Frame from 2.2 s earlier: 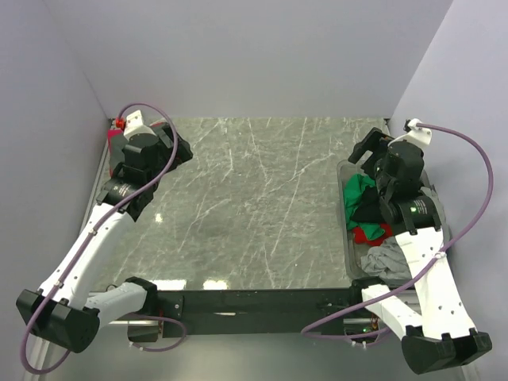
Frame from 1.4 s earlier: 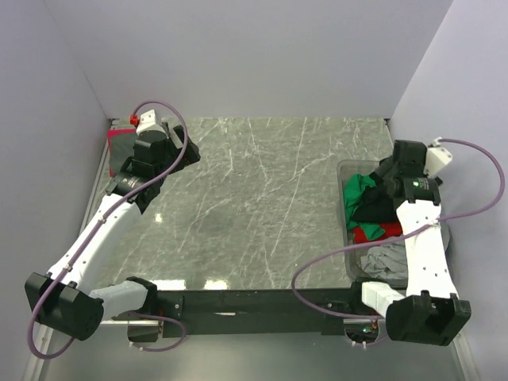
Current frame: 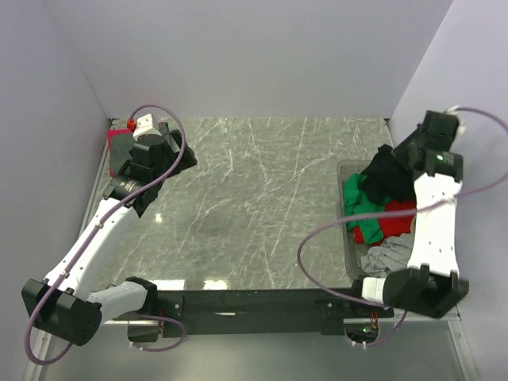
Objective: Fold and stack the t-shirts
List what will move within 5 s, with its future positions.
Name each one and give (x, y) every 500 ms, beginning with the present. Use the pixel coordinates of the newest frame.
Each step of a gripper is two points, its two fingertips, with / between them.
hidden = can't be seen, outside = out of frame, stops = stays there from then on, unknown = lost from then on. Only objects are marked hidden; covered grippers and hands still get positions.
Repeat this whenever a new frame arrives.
black t-shirt: (389, 175) (315, 151) (243, 133) (249, 181) (251, 194) (251, 194) (251, 194) (251, 195) (251, 198) (251, 204) (251, 204)
robot's left gripper: (166, 163)/(192, 152) (154, 157)/(179, 143) (144, 158)/(170, 142) (146, 178)/(172, 163) (165, 184)/(188, 170) (159, 185)/(182, 172) (158, 187)/(182, 173) (159, 187)/(182, 173) (163, 184)/(186, 172) (192, 171)/(209, 164) (193, 187)/(207, 181)
robot's right gripper: (399, 153)/(399, 153) (366, 90)/(366, 90) (269, 87)/(269, 87) (297, 198)/(314, 204) (240, 198)/(255, 196) (200, 224)/(212, 217) (220, 203)/(229, 200) (220, 205)/(227, 203) (235, 214)/(235, 214) (263, 223)/(263, 223) (262, 223)/(262, 223)

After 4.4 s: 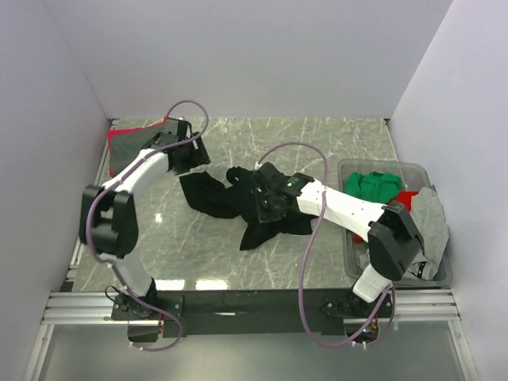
black t-shirt: (251, 204) (251, 204) (251, 204) (251, 204) (251, 204) (255, 204) (263, 210) stops
robot's left gripper: (190, 170)/(209, 162) (193, 184)/(207, 178) (197, 186)/(208, 182) (203, 181)/(207, 180) (205, 182)/(205, 182) (192, 159)/(192, 159) (202, 192)/(207, 189) (209, 204)/(216, 201) (193, 202)/(203, 198) (178, 209)/(187, 204) (182, 209)/(190, 205)
robot's right gripper: (261, 221)/(261, 221) (262, 223)/(262, 223) (261, 223)/(261, 223) (261, 223)/(261, 223) (262, 222)/(262, 222) (276, 203)/(276, 203) (298, 240)/(305, 241) (295, 240)/(302, 241) stops

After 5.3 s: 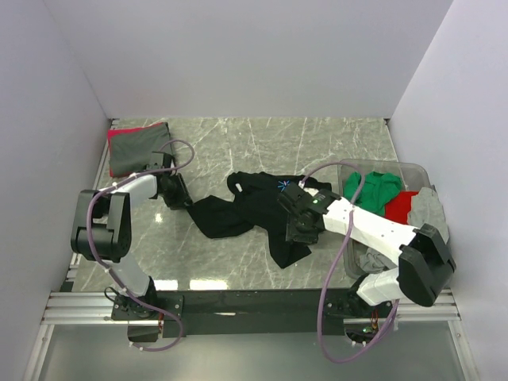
black t-shirt: (263, 210) (264, 210) (263, 210) (262, 210) (262, 210) (262, 210) (262, 209) (260, 202) (250, 160) (244, 154) (237, 151)
robot's left gripper: (188, 207)/(194, 204) (195, 206)/(195, 206) (183, 202)/(183, 202) (180, 202)/(180, 202) (179, 201)/(179, 201) (179, 201)/(179, 201) (179, 201)/(179, 201) (166, 166)/(166, 166) (116, 94)/(116, 94) (60, 51)/(60, 51) (125, 17)/(125, 17)
robot's right gripper: (292, 241)/(304, 243) (298, 248)/(310, 250) (301, 255)/(313, 257) (302, 254)/(312, 256) (302, 249)/(311, 251) (303, 244)/(312, 245) (302, 245)/(310, 247) (307, 225)/(307, 225) (359, 130)/(359, 130) (427, 108)/(427, 108) (356, 79)/(356, 79)

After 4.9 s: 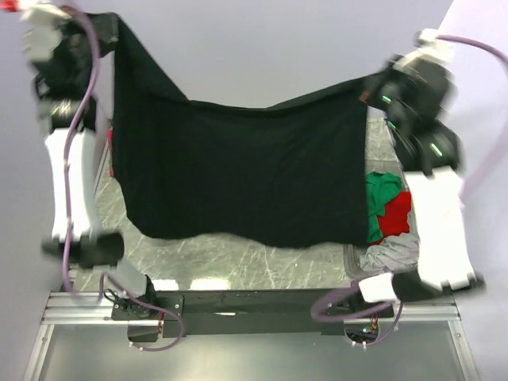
black t-shirt: (240, 159) (222, 102) (152, 139) (192, 180) (226, 218) (221, 220) (221, 220) (220, 219) (219, 215) (218, 209) (218, 207)
robot's left gripper: (113, 13)/(113, 13) outside outside outside (172, 122)/(187, 111) (159, 140)/(178, 128) (168, 210)/(186, 196) (169, 222)/(187, 208) (172, 207)/(188, 194) (175, 190)/(193, 178) (172, 175)/(191, 162)
robot's right gripper: (370, 76)/(370, 76) (367, 72)/(367, 72) (377, 86)/(377, 86) (358, 93)/(358, 93) (309, 119)/(322, 123) (288, 132)/(307, 135) (272, 200)/(290, 202) (272, 206)/(289, 209) (277, 196)/(294, 200) (275, 183)/(291, 187) (276, 180)/(292, 183)

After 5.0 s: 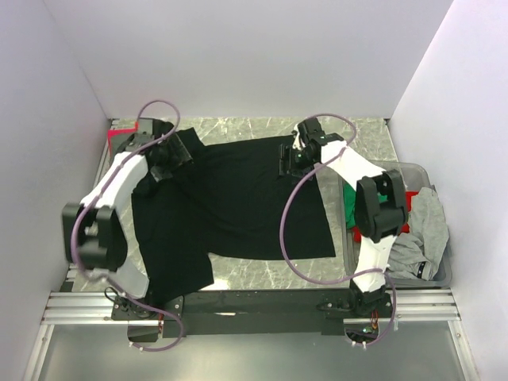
black t-shirt: (218, 207) (218, 207) (218, 205) (223, 192) (225, 183) stops
robot's left gripper: (172, 175)/(191, 162) (167, 223)/(186, 207) (163, 222)/(181, 207) (164, 204)/(183, 191) (165, 191)/(184, 180) (151, 194)/(169, 178) (150, 252)/(156, 238) (151, 263)/(155, 252) (155, 261)/(157, 254) (157, 254)/(157, 254) (148, 245)/(148, 245)
robot's right gripper: (276, 180)/(292, 183) (279, 197)/(295, 200) (284, 199)/(299, 203) (283, 183)/(299, 188) (282, 172)/(298, 177) (283, 159)/(299, 164) (287, 167)/(303, 172) (287, 165)/(303, 170) (294, 164)/(310, 170) (306, 197)/(323, 201) (310, 209)/(323, 211)

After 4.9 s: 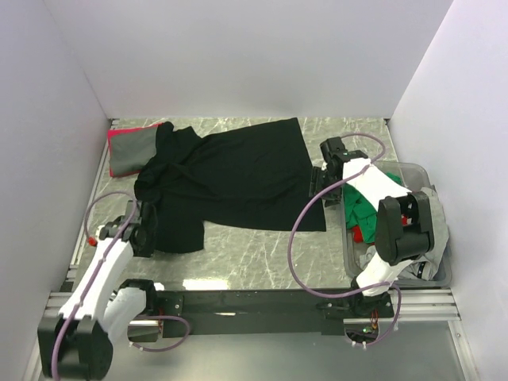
black t-shirt: (225, 183) (225, 183) (224, 184) (223, 186) (222, 190) (221, 195) (221, 198) (221, 196) (223, 190) (224, 185) (224, 182)
robot's left gripper: (151, 248)/(151, 248) (141, 241)/(141, 241) (130, 236)/(130, 236) (126, 237)/(126, 237) (125, 236)/(125, 236) (122, 239)/(122, 239) (119, 246)/(119, 246) (120, 234)/(120, 234) (135, 198)/(135, 198) (142, 176)/(142, 176) (144, 170)/(144, 170)
robot's right gripper: (311, 202)/(324, 205) (313, 224)/(324, 226) (313, 226)/(323, 228) (313, 230)/(322, 232) (315, 233)/(315, 233) (323, 246)/(323, 246) (327, 248)/(327, 248) (329, 247)/(329, 247) (325, 224)/(325, 224) (321, 205)/(321, 205) (321, 199)/(321, 199)

